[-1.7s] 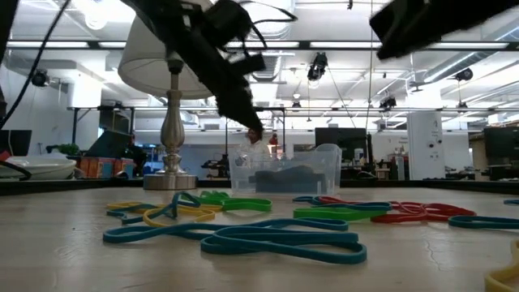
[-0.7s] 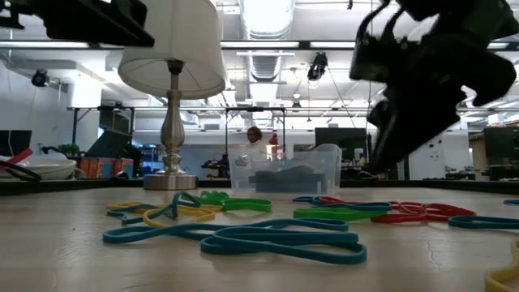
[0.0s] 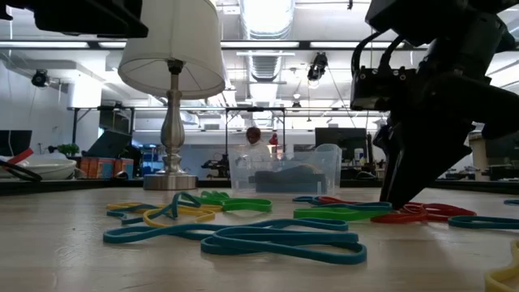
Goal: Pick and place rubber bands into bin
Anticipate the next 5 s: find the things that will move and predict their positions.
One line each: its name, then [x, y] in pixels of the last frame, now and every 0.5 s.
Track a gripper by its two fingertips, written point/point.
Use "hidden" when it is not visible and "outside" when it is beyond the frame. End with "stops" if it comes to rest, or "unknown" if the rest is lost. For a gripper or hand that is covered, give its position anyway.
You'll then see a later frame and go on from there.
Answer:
red rubber band: [405, 208] [398, 200] [391, 191] [372, 171] [338, 132] [304, 92] [281, 128] [296, 156] [294, 167] stops
robot's left gripper: [145, 32]/[129, 30] [145, 34]/[129, 32] [145, 34]/[129, 32] [145, 34]/[129, 32] [145, 34]/[129, 32] [145, 34]/[129, 32] [145, 35]/[129, 32] [145, 35]/[129, 33] [144, 39]/[128, 37] [109, 110]/[91, 109] [18, 179]/outside
robot's right gripper: [393, 211]/[387, 209] [395, 215]/[392, 214] [390, 206]/[390, 206] [351, 120]/[351, 120] [349, 83]/[349, 83] [312, 77]/[312, 77] [285, 117]/[285, 117] [294, 137]/[294, 137] [291, 141]/[295, 139] [287, 111]/[286, 112] [315, 69]/[306, 73]

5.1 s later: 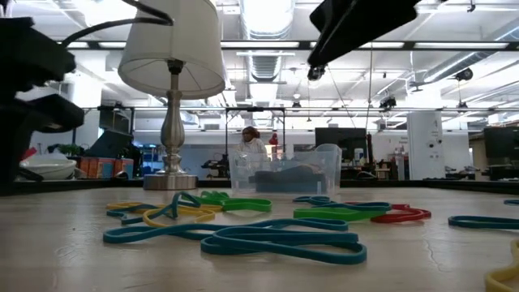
red rubber band: hidden hidden hidden hidden [34, 161] [178, 65] [235, 72] [269, 101] [280, 135] [281, 155] [281, 167]
robot's left gripper: outside outside outside outside [76, 114]/[76, 114] [176, 19]/[176, 19] [245, 39]/[245, 39] [275, 66]/[275, 66] [282, 122]/[282, 122] [280, 134]/[280, 134] [275, 124]/[276, 130]
robot's right gripper: [322, 61]/[311, 66] [326, 50]/[316, 55] [324, 49]/[316, 53] [324, 49]/[317, 53] [324, 50]/[318, 54] [331, 59]/[325, 62] [361, 98]/[357, 98] [375, 111]/[373, 110] stops

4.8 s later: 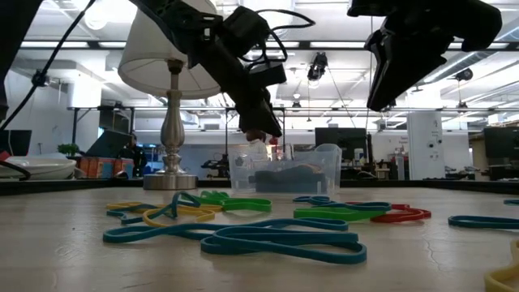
blue rubber band: [331, 203] [331, 203] [331, 203] [331, 203] [331, 203] [328, 202] [326, 202] [321, 198] [287, 169] [276, 120] [274, 130]
robot's left gripper: [278, 127]/[279, 133] [256, 115]/[255, 120] [194, 70]/[185, 71] [151, 49]/[136, 48] [149, 52]/[133, 52] [149, 52]/[133, 51] [149, 53]/[133, 52] [149, 56]/[133, 56] stops
robot's right gripper: [374, 110]/[372, 109] [368, 121]/[366, 120] [348, 116]/[345, 117] [318, 168]/[315, 167] [318, 197]/[312, 193] [320, 205]/[314, 200] [323, 206]/[322, 205] [318, 188]/[318, 188] [288, 132]/[288, 132] [268, 98]/[268, 98] [277, 101]/[277, 101]

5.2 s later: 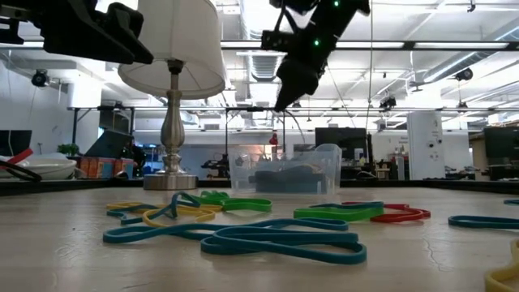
blue rubber band: [282, 136] [292, 154] [291, 162] [290, 166] stops
blue rubber band: hidden hidden hidden hidden hidden hidden hidden hidden hidden [39, 174] [88, 141]
robot's left gripper: [149, 59]/[133, 59] [149, 59]/[134, 59] [148, 62]/[132, 62] [97, 99]/[68, 94] [14, 153]/outside outside outside outside outside [87, 146]/[87, 146] [130, 82]/[129, 82]
robot's right gripper: [277, 111]/[277, 111] [291, 140]/[291, 140] [291, 141]/[293, 140] [294, 98]/[290, 102] [316, 67]/[308, 72] [321, 53]/[313, 58] [323, 50]/[315, 56] [333, 44]/[324, 51] [335, 43]/[326, 50] [342, 58]/[333, 64] [341, 58]/[333, 63]

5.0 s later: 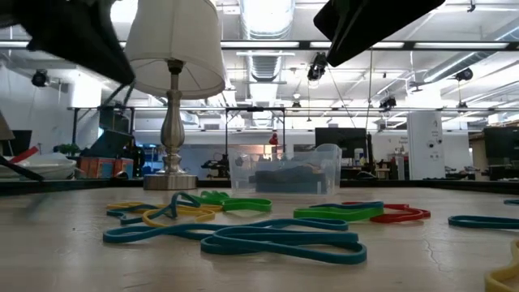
blue rubber band: [88, 141] [166, 109] [244, 78] [270, 112] [274, 135] [275, 153] [276, 165] stops
robot's left gripper: [130, 82]/[129, 82] [175, 26]/[175, 26] [249, 23]/[249, 23] [270, 80]/[270, 80] [272, 107]/[272, 107] [271, 107]/[272, 112] [258, 98]/[258, 102] [202, 54]/[187, 54] [95, 81]/[52, 81] [83, 97]/[39, 96] [82, 100]/[38, 100]
robot's right gripper: [341, 58]/[333, 63] [339, 58]/[332, 62] [339, 58]/[332, 62] [339, 58]/[332, 62] [343, 64]/[335, 68] [342, 64]/[335, 68] [345, 69]/[337, 72] [343, 80]/[335, 84] [328, 66]/[320, 71] [332, 161]/[324, 162] [337, 207]/[330, 205]

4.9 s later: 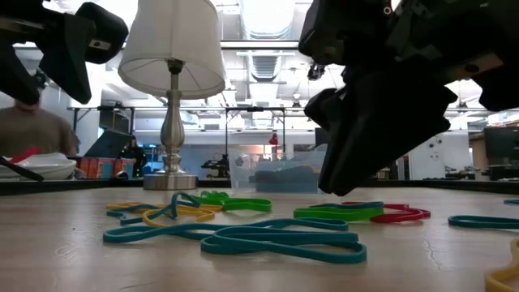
green rubber band: [339, 213] [339, 213] [339, 213] [340, 213] [340, 213] [340, 213] [340, 213] [354, 212] [374, 209] [381, 208] [382, 208]
blue rubber band: [347, 206] [347, 206] [347, 206] [347, 206] [347, 206] [347, 206] [347, 206] [351, 207] [359, 205] stops
robot's right gripper: [335, 194]/[327, 193] [341, 221]/[333, 219] [340, 212]/[332, 210] [341, 230]/[335, 227] [334, 199]/[334, 199] [332, 166]/[332, 166] [352, 199]/[345, 194] [375, 208]/[367, 202] [387, 201]/[382, 195] [382, 195]/[378, 190] [387, 205]/[383, 200]

